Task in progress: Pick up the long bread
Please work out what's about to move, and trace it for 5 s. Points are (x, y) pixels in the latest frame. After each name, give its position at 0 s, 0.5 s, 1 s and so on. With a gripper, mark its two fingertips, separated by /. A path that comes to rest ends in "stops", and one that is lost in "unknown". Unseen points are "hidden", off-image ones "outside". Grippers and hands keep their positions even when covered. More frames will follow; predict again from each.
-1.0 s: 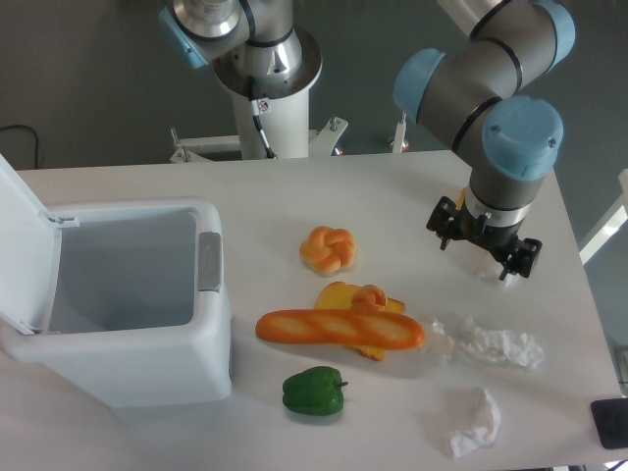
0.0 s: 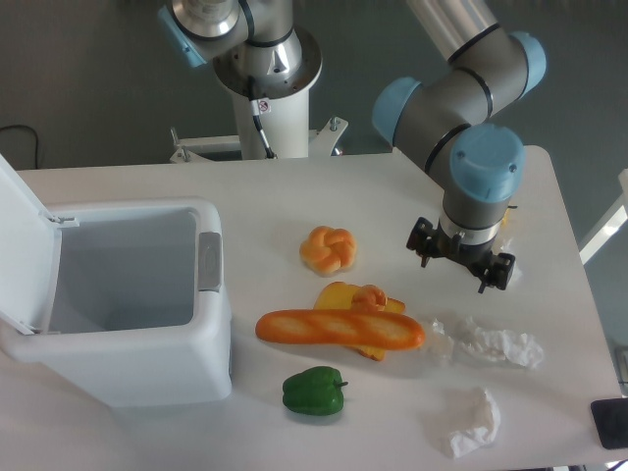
long baguette bread: (339, 329) (339, 329) (339, 329) (335, 331) (332, 332) (329, 333) (332, 333) (334, 333) (339, 330) (340, 294) (350, 282)
gripper: (480, 286)/(428, 263) (465, 308)/(413, 284) (451, 338)/(403, 305) (441, 345)/(401, 305) (411, 358)/(378, 315) (400, 356)/(373, 316) (402, 348)/(374, 303) (397, 331)/(390, 320) (399, 316)/(396, 314) (405, 264)/(402, 261) (419, 250)/(415, 248)

